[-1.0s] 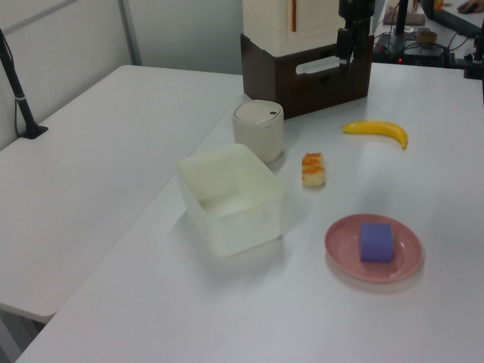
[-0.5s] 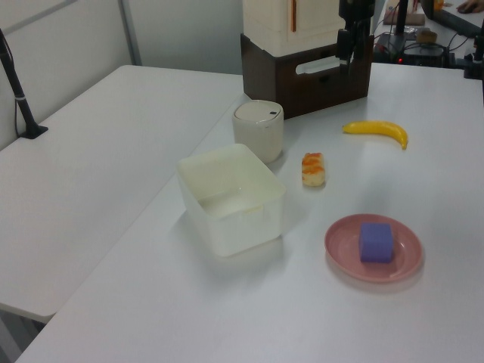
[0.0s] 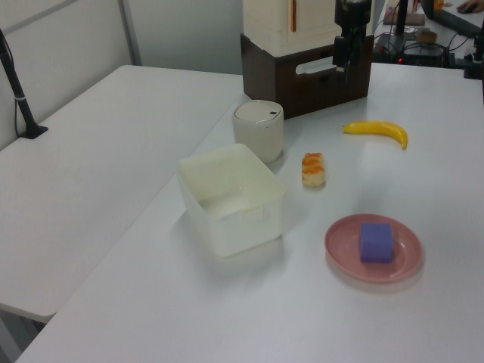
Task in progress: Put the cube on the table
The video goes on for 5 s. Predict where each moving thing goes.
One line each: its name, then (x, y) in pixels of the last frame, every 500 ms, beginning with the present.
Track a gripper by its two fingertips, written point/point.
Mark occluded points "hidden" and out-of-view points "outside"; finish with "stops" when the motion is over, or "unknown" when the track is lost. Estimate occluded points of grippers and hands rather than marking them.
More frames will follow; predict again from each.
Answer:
purple cube: (376, 243) (376, 243) (376, 243) (376, 243) (375, 243) (373, 234) (364, 193) (361, 149) (353, 142) stops
gripper: (355, 66)/(342, 80) (345, 100)/(340, 117) (370, 169)/(375, 192) (381, 207)/(387, 233) (382, 224)/(385, 247) (382, 228)/(383, 243) (373, 180)/(372, 193) (373, 136)/(371, 148) (363, 110)/(357, 128) (355, 70)/(343, 87) (364, 51)/(351, 65)

